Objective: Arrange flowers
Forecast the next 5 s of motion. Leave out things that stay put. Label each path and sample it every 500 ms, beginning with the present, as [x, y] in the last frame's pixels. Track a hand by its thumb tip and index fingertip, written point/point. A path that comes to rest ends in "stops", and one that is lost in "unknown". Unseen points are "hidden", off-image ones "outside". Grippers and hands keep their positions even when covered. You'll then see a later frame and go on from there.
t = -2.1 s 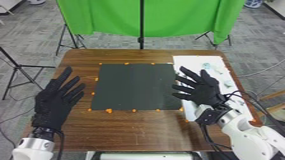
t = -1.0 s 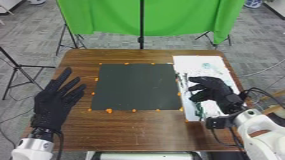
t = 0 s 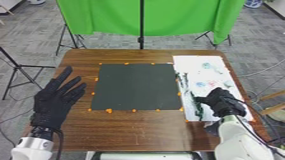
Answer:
green leafy sprig: [198, 107] [198, 107] [198, 107] [197, 106] [193, 103] [169, 97] [132, 92] [117, 95] [116, 96] [114, 98] [113, 99]
left black-gloved robot hand: [70, 68]/[80, 78] [69, 67]/[79, 77] [68, 66]/[78, 77] [67, 65]/[77, 76] [63, 63]/[74, 74] [63, 61]/[74, 72] [70, 53]/[79, 65] [75, 45]/[84, 58] [78, 43]/[87, 56] stops
right black-gloved robot hand: [195, 99]/[207, 102] [195, 102]/[204, 103] [194, 104]/[200, 105] [193, 106]/[197, 105] [189, 101]/[193, 100] [165, 94]/[169, 93] [128, 88]/[132, 87] [115, 92]/[119, 90] [116, 94]/[119, 93] [115, 96]/[118, 94] [115, 97]/[118, 95]

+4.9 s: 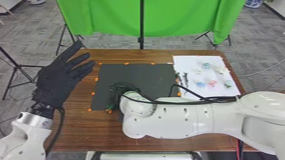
left black-gloved robot hand: [80, 42]/[89, 55] [79, 44]/[88, 56] [79, 44]/[88, 56] [78, 44]/[87, 57] [76, 47]/[85, 59] [76, 47]/[85, 59] [77, 48]/[86, 60] [74, 53]/[83, 65] [69, 56]/[79, 68] [67, 58]/[77, 70] [65, 62]/[75, 73]
right black-gloved robot hand: [114, 98]/[118, 96] [116, 96]/[119, 93] [117, 95]/[120, 93] [115, 96]/[119, 93] [116, 93]/[120, 91] [118, 93]/[124, 92] [119, 92]/[126, 92] [117, 86]/[126, 86] [143, 73]/[154, 75] [194, 67]/[205, 72] [225, 86]/[237, 91]

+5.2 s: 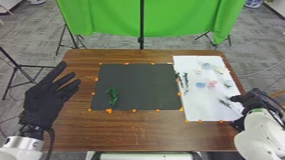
olive branching sprig: [232, 104] [232, 104] [232, 104] [229, 103] [230, 102] [196, 92] [162, 82] [133, 84] [130, 91] [130, 94] [129, 94]
left black-gloved robot hand: [64, 63]/[74, 74] [65, 63]/[74, 74] [65, 63]/[74, 75] [65, 64]/[75, 75] [65, 63]/[75, 74] [66, 60]/[75, 71] [66, 56]/[76, 68] [70, 52]/[80, 64] [74, 47]/[84, 60] [76, 46]/[85, 58] [76, 45]/[86, 58]
right black-gloved robot hand: [230, 99]/[243, 103] [233, 109]/[244, 112] [231, 115]/[241, 114] [231, 111]/[235, 110] [229, 110]/[233, 109] [197, 100]/[202, 99] [166, 90]/[171, 88] [137, 89]/[141, 87] [133, 94]/[137, 93] [133, 96]/[137, 94] [133, 97]/[137, 95]

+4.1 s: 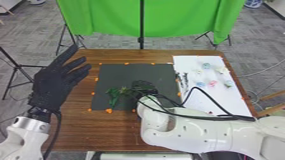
left black-gloved robot hand: [75, 46]/[85, 59] [76, 45]/[85, 58] [77, 45]/[86, 58] [77, 45]/[86, 57] [77, 46]/[86, 59] [77, 47]/[86, 59] [78, 46]/[87, 59] [78, 45]/[87, 58] [78, 45]/[87, 58] [77, 47]/[86, 59] [71, 51]/[80, 63]
right black-gloved robot hand: [134, 96]/[138, 94] [133, 96]/[137, 95] [132, 97]/[136, 95] [132, 98]/[136, 96] [128, 97]/[132, 94] [122, 95]/[126, 93] [122, 97]/[126, 94] [125, 97]/[131, 95] [124, 92]/[132, 91] [126, 85]/[136, 86] [142, 78]/[153, 82]

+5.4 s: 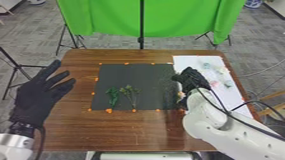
dark forked sprig: hidden hidden [183, 82] [183, 82] [183, 82] [179, 77] [168, 76] [163, 85] [159, 95] [157, 96] [156, 96]
left black-gloved robot hand: [58, 62]/[69, 73] [52, 66]/[63, 77] [46, 71]/[57, 82] [45, 73]/[57, 84] [47, 73]/[59, 84] [49, 72]/[61, 82] [52, 70]/[63, 81] [53, 69]/[63, 80] [53, 69]/[64, 80] [54, 69]/[65, 80] [55, 69]/[66, 80]
right black-gloved robot hand: [172, 78]/[183, 82] [175, 80]/[184, 83] [178, 83]/[186, 84] [180, 84]/[186, 83] [181, 83]/[186, 81] [177, 75]/[182, 73] [165, 73]/[169, 71] [160, 84]/[165, 82] [159, 97]/[163, 95] stops

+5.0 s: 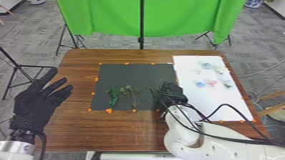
light blue flower: [201, 84] hidden hidden hidden hidden hidden hidden hidden hidden hidden [108, 94]
left black-gloved robot hand: [55, 69]/[66, 80] [56, 69]/[66, 79] [56, 69]/[67, 79] [58, 68]/[68, 79] [57, 68]/[68, 78] [54, 64]/[65, 75] [61, 37]/[73, 52] [69, 32]/[80, 47] [77, 26]/[87, 42] [75, 23]/[85, 39] [56, 25]/[70, 41]
right black-gloved robot hand: [157, 97]/[164, 96] [170, 90]/[179, 90] [183, 83]/[193, 83] [191, 88]/[201, 87] [196, 87]/[202, 84] [179, 85]/[183, 82] [126, 82]/[129, 79] [117, 86]/[121, 84] [109, 91]/[113, 88] [102, 91]/[107, 88] [98, 84]/[104, 81]

